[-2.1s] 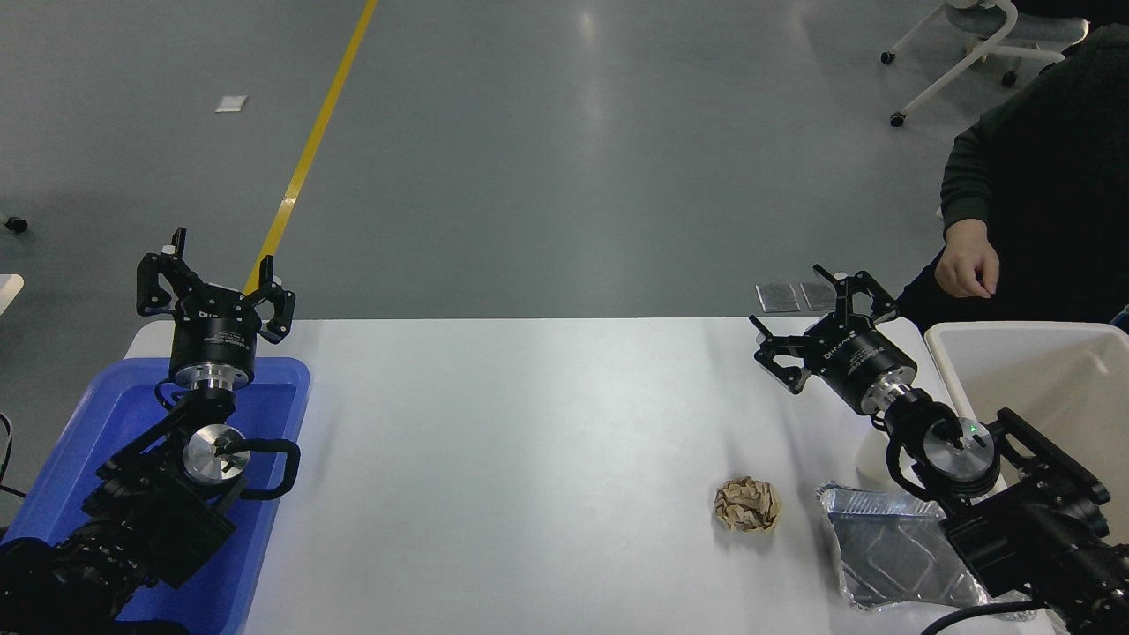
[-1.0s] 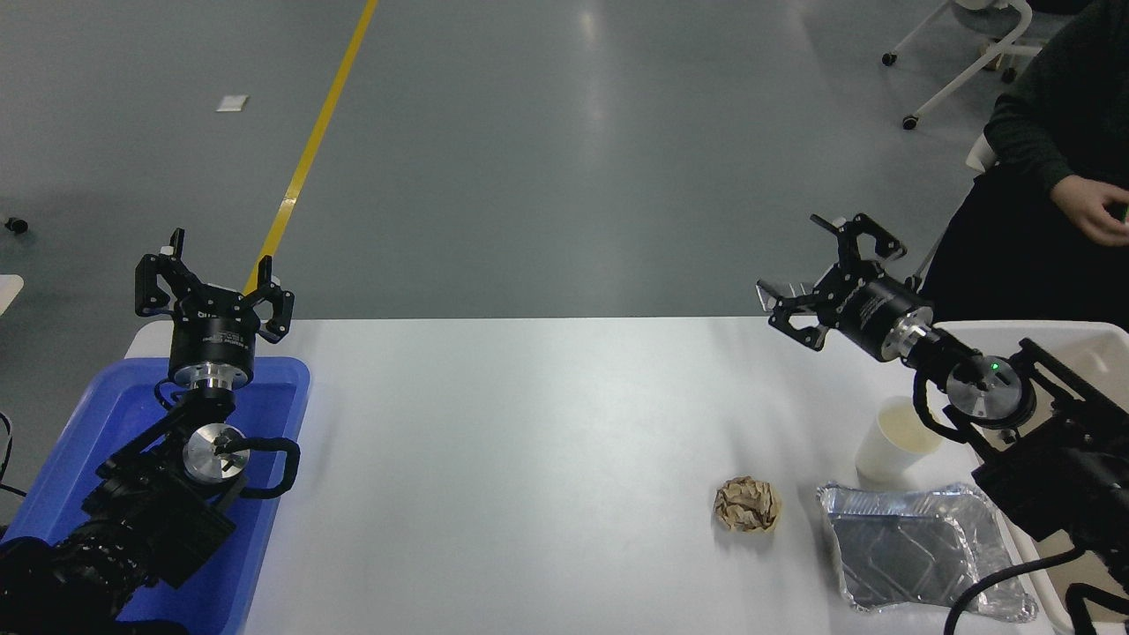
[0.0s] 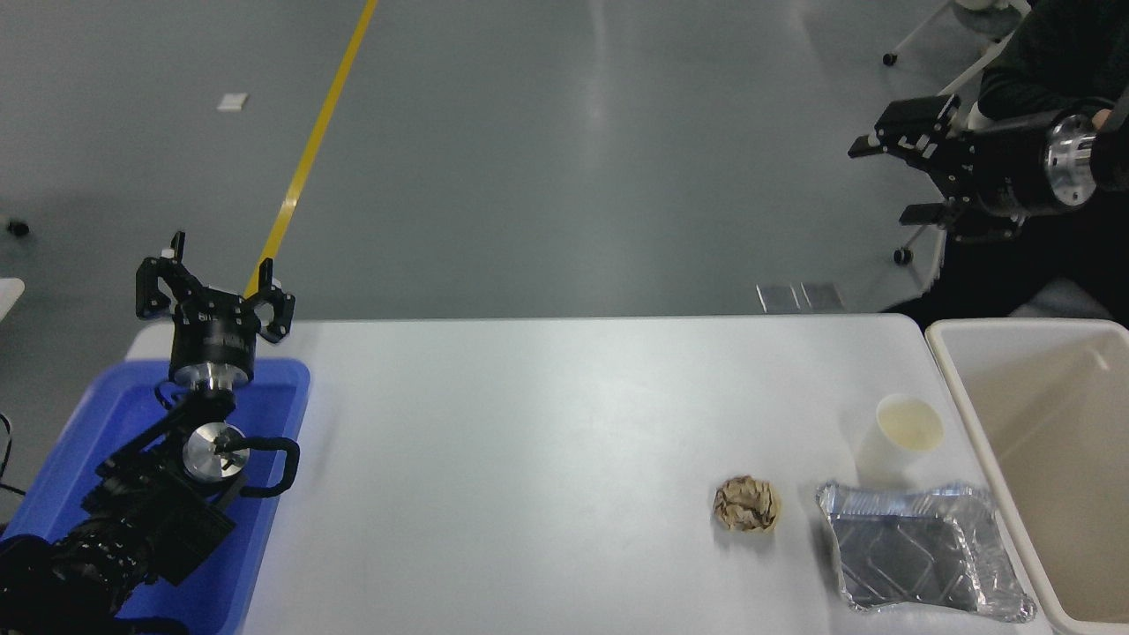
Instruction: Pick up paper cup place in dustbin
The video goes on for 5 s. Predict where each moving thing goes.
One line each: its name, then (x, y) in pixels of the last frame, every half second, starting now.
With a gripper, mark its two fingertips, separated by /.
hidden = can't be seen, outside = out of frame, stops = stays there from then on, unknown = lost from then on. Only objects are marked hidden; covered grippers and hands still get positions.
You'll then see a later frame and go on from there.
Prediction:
robot's right gripper: (856, 154)/(904, 215) (821, 252)/(910, 255) (881, 353)/(981, 343) (947, 416)/(1058, 417) (942, 417)/(1052, 420) (933, 404)/(1042, 404) (956, 398)/(1058, 382) (921, 407)/(1004, 389) (898, 421)/(975, 408) (903, 432)/(968, 423) (925, 431)/(934, 430)

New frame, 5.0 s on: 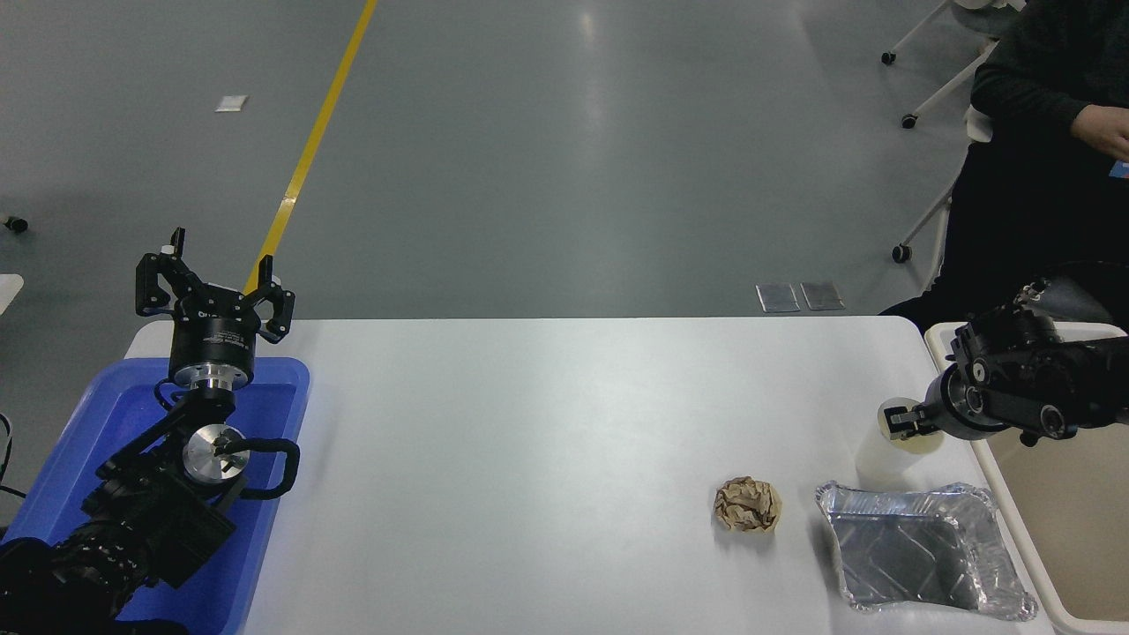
white paper cup: (898, 443) (887, 438) (896, 375) (933, 274) (1034, 151) hidden hidden hidden (1113, 459) hidden hidden
robot's right gripper: (924, 431)/(936, 430) (918, 430)/(918, 430) (925, 380)/(925, 380) (973, 260)/(973, 260) (1084, 150)/(1084, 150) outside outside outside outside/(1120, 524) outside/(1110, 512) (1110, 332)/(1120, 403)

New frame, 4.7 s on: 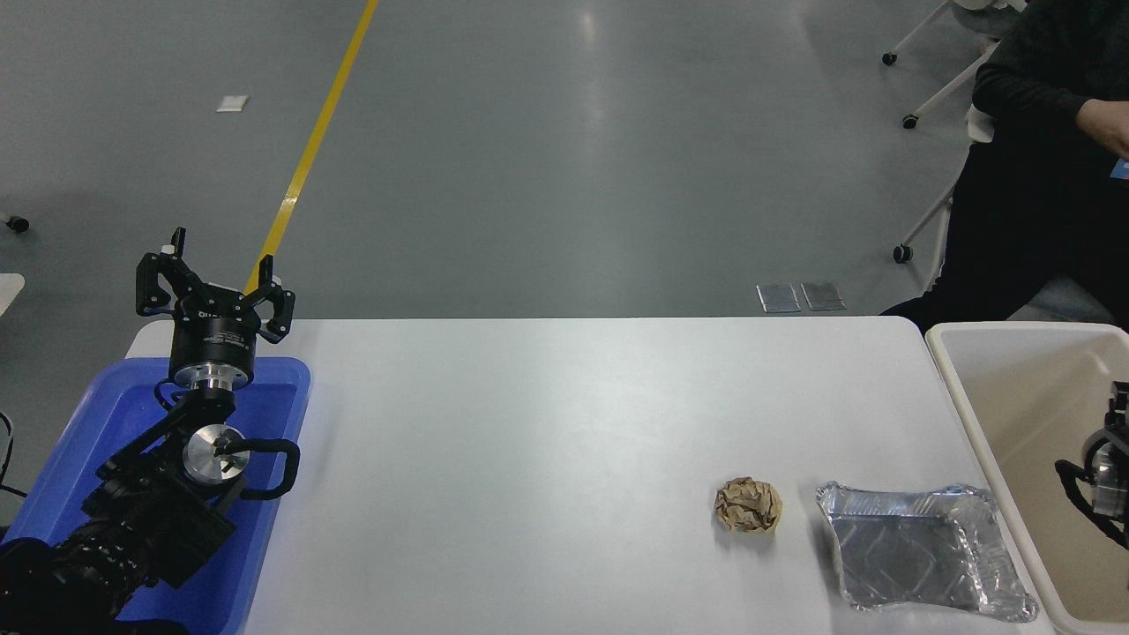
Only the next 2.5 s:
robot's right gripper: (1121, 414)/(1109, 483) (1087, 290)/(1117, 357) (1014, 256)/(1093, 291) (898, 242)/(989, 244) (764, 314)/(856, 308) (752, 398)/(851, 387)

